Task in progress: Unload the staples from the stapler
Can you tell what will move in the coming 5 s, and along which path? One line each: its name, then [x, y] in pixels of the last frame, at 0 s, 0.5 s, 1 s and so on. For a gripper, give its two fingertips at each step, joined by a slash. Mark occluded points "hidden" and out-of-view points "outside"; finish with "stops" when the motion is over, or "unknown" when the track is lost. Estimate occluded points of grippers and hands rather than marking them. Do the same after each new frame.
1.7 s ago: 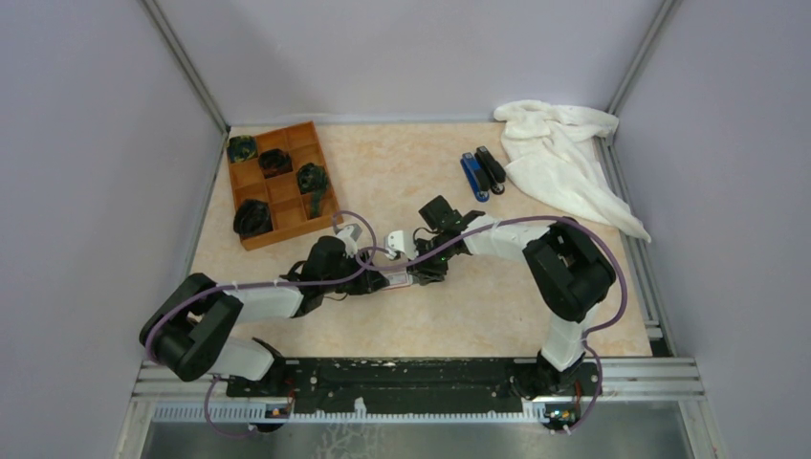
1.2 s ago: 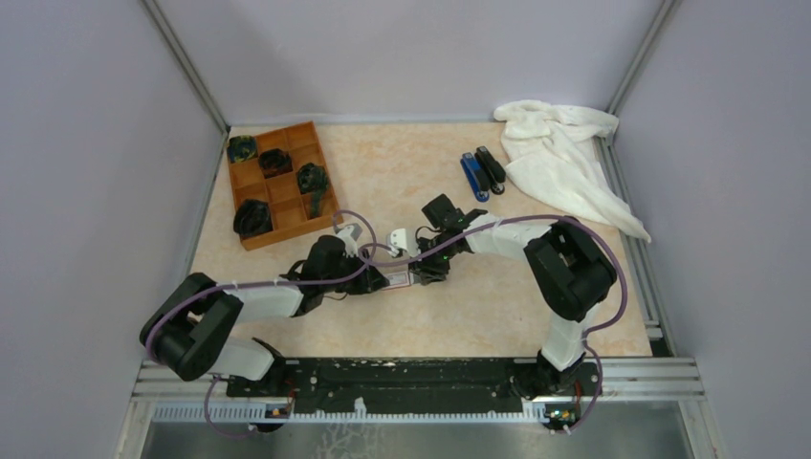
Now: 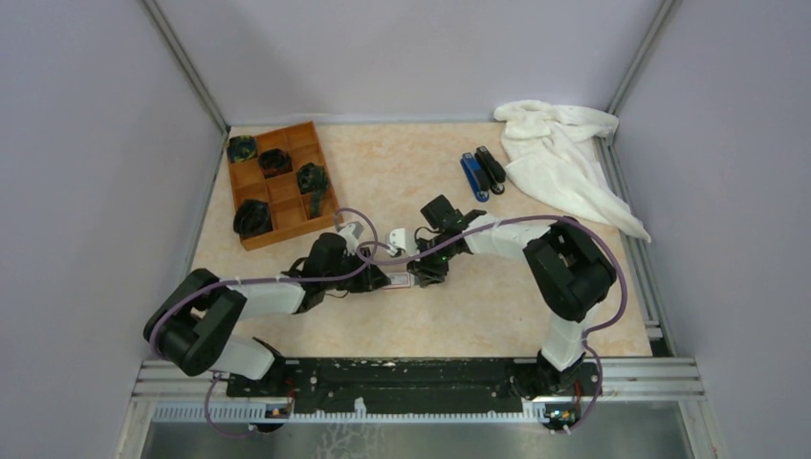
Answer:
robot's right gripper: [420, 284]/[419, 272] [418, 283]/[418, 271] [418, 283]/[417, 271] [418, 284]/[417, 272] [425, 272]/[425, 252] [439, 259]/[444, 256] [437, 277]/[440, 276] [433, 277]/[435, 277] [432, 277]/[433, 277] [427, 281]/[428, 281] [426, 282]/[427, 281]

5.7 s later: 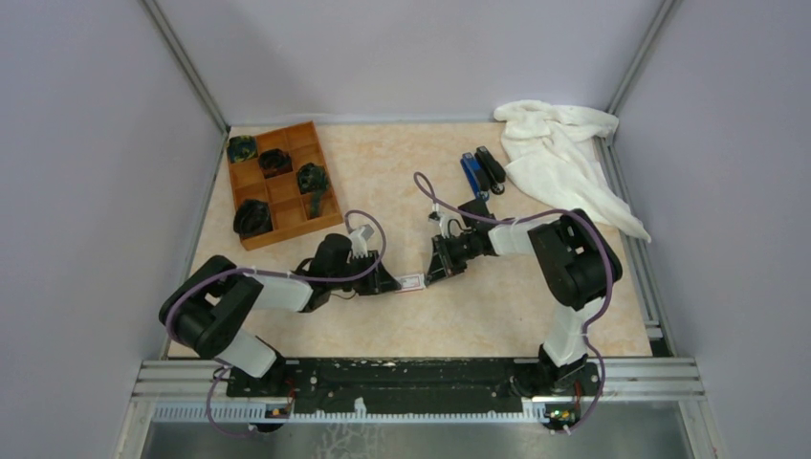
robot's left gripper: [394, 287]/[400, 286] [395, 287]/[401, 287] [386, 289]/[394, 288] [388, 287]/[392, 287] [391, 285]/[391, 285] [396, 284]/[396, 284] [394, 282]/[397, 282] [371, 285]/[376, 285] [348, 217]/[372, 235] [310, 175]/[333, 206] [318, 184]/[339, 217]
robot's right gripper: [425, 283]/[426, 282] [424, 283]/[426, 283] [425, 281]/[428, 280] [428, 280]/[429, 279] [426, 280]/[427, 280] [424, 281]/[425, 281] [427, 280]/[428, 279] [440, 262]/[441, 262] [477, 182]/[504, 147] [505, 150]/[543, 112] [512, 133]/[553, 109]

